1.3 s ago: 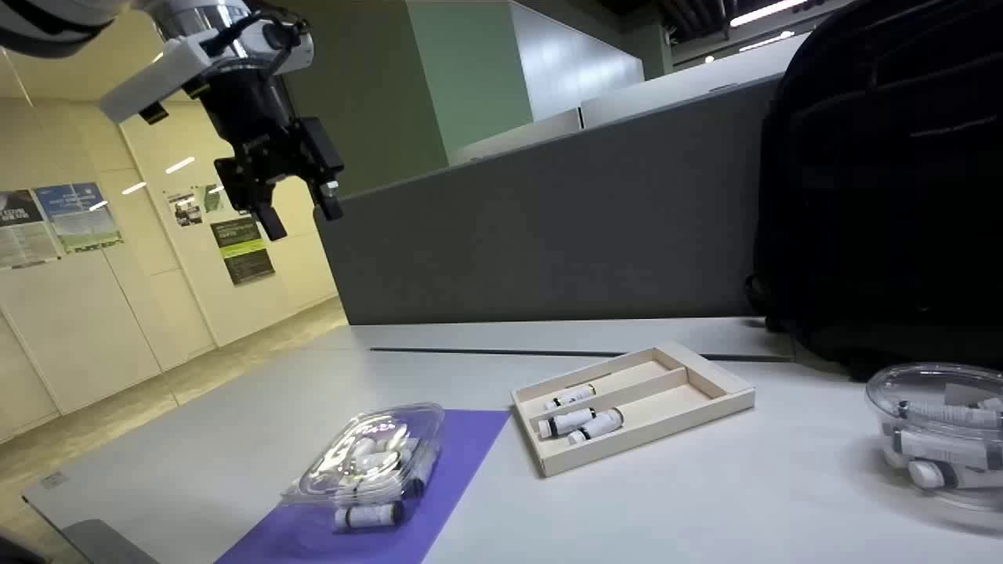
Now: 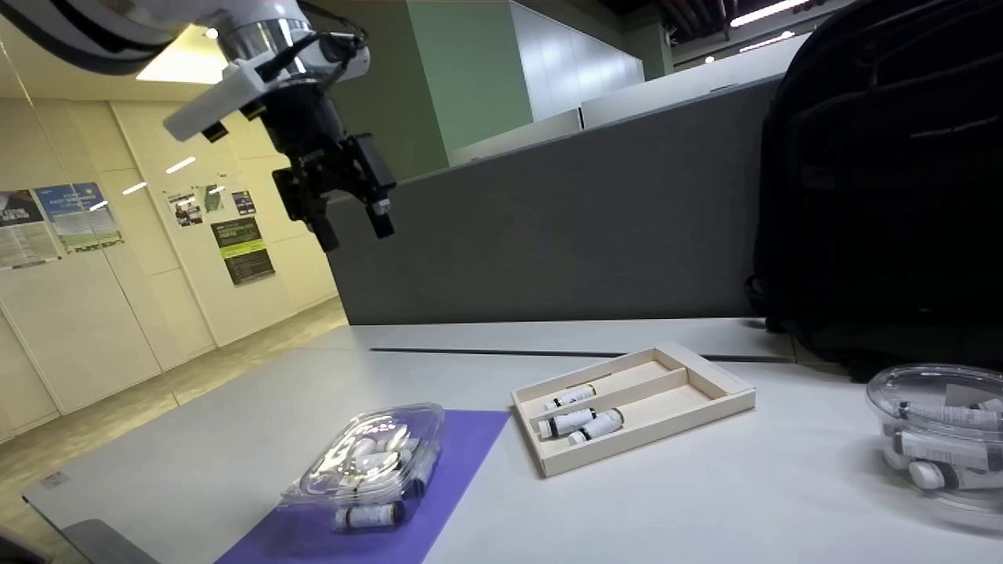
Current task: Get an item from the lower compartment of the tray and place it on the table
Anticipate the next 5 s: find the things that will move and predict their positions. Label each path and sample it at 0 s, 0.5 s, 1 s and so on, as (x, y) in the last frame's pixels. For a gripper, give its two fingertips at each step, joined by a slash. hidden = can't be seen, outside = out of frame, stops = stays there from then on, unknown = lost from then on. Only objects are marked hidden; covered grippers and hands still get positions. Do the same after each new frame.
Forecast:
black two-finger gripper: (331, 249)/(386, 237) (444, 279)/(500, 279) (475, 301)/(531, 307) (510, 325)/(567, 338) (558, 360)/(622, 376) (585, 388)/(655, 397) (583, 402)/(655, 402) (579, 407)/(651, 400) (566, 421)/(634, 401) (555, 436)/(619, 409) (555, 437)/(625, 416)

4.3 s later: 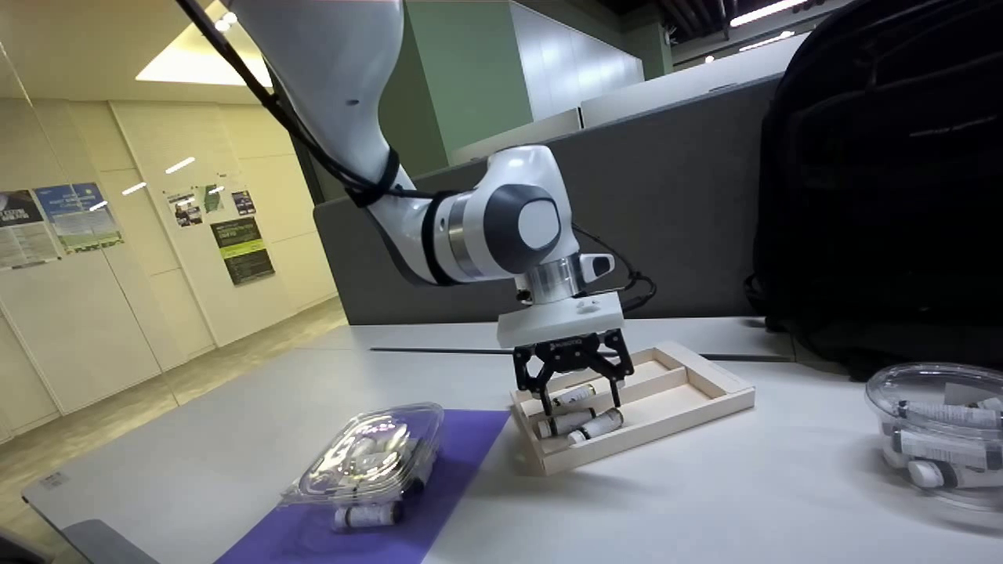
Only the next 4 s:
white vial with dark bands: (596, 426) (596, 426) (596, 426) (603, 431) (614, 431) (603, 420) (567, 392) (522, 383) (501, 396)
black two-finger gripper: (555, 436)/(617, 407) (555, 436)/(623, 414) (555, 437)/(628, 420) (559, 440)/(636, 429) (587, 446)/(633, 437) (595, 440)/(619, 436) (559, 413)/(584, 408) (514, 403)/(537, 397) (494, 418)/(517, 412)

